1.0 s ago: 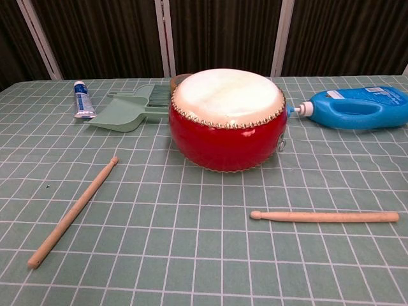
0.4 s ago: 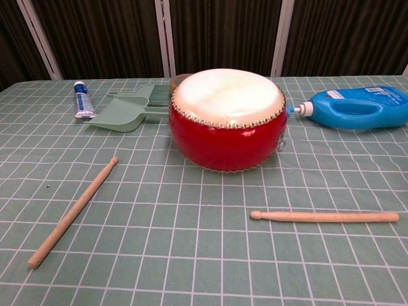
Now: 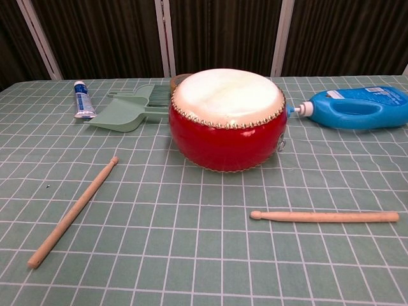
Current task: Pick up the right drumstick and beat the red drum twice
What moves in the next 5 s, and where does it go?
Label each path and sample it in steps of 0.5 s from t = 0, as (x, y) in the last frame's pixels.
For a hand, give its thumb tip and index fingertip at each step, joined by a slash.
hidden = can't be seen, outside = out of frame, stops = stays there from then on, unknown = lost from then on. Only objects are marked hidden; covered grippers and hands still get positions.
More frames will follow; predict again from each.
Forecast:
wooden drumstick: (325, 217) (325, 217) (325, 217) (325, 217) (325, 216) (322, 212) (331, 180) (355, 115) (350, 13) (317, 10) (294, 94)
right robot hand: outside outside (388, 217)/(384, 196) (379, 225)/(376, 206) (366, 223)/(363, 209) (362, 216)/(358, 207) (377, 184)/(374, 173) (407, 123)/(406, 112) (400, 40)/(405, 27) (354, 48)/(362, 34) (336, 114)/(335, 100)

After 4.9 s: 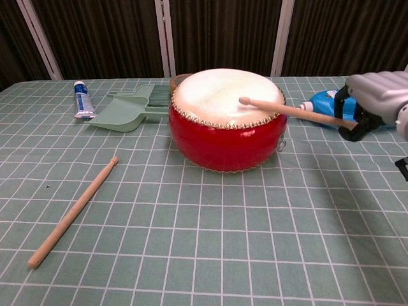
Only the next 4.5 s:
wooden drumstick: (299, 113) (280, 42) (324, 0) (305, 8) (291, 47) (309, 100) (352, 157) (355, 185) (337, 197) (308, 183)
right robot hand: (340, 130)/(339, 118) (324, 69)/(326, 52) (341, 25)/(349, 9) (333, 46)/(341, 31) (329, 65)/(331, 51) (354, 102)/(351, 89) (400, 158)/(396, 146) (405, 193)/(402, 181) (390, 184)/(403, 198) (389, 158)/(407, 187)

